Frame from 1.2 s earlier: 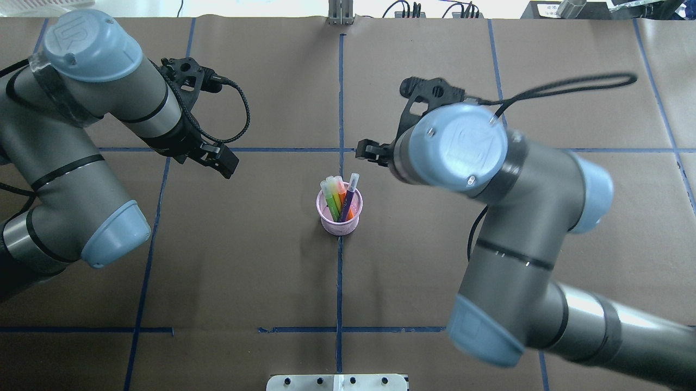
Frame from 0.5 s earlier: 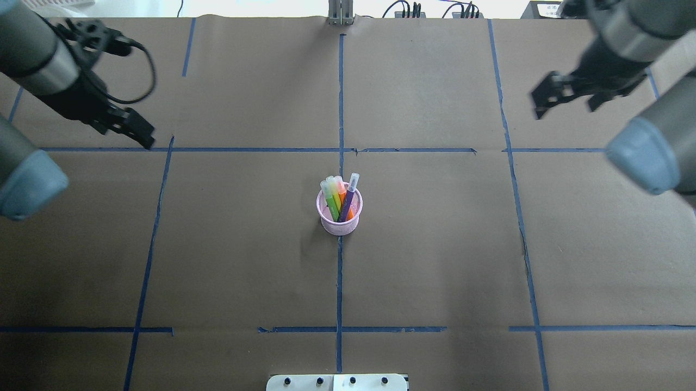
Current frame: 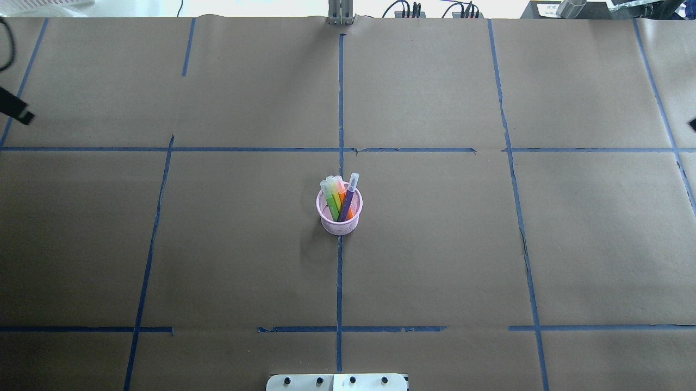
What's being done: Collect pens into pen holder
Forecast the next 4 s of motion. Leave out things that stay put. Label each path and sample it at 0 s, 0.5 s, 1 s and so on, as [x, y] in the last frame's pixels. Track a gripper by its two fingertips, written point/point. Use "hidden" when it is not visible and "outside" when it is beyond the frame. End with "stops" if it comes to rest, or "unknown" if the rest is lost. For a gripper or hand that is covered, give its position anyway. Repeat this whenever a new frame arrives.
robot's left gripper: outside/[31, 121] outside outside outside outside stops
robot's right gripper: [694, 126]/outside outside outside outside outside stops

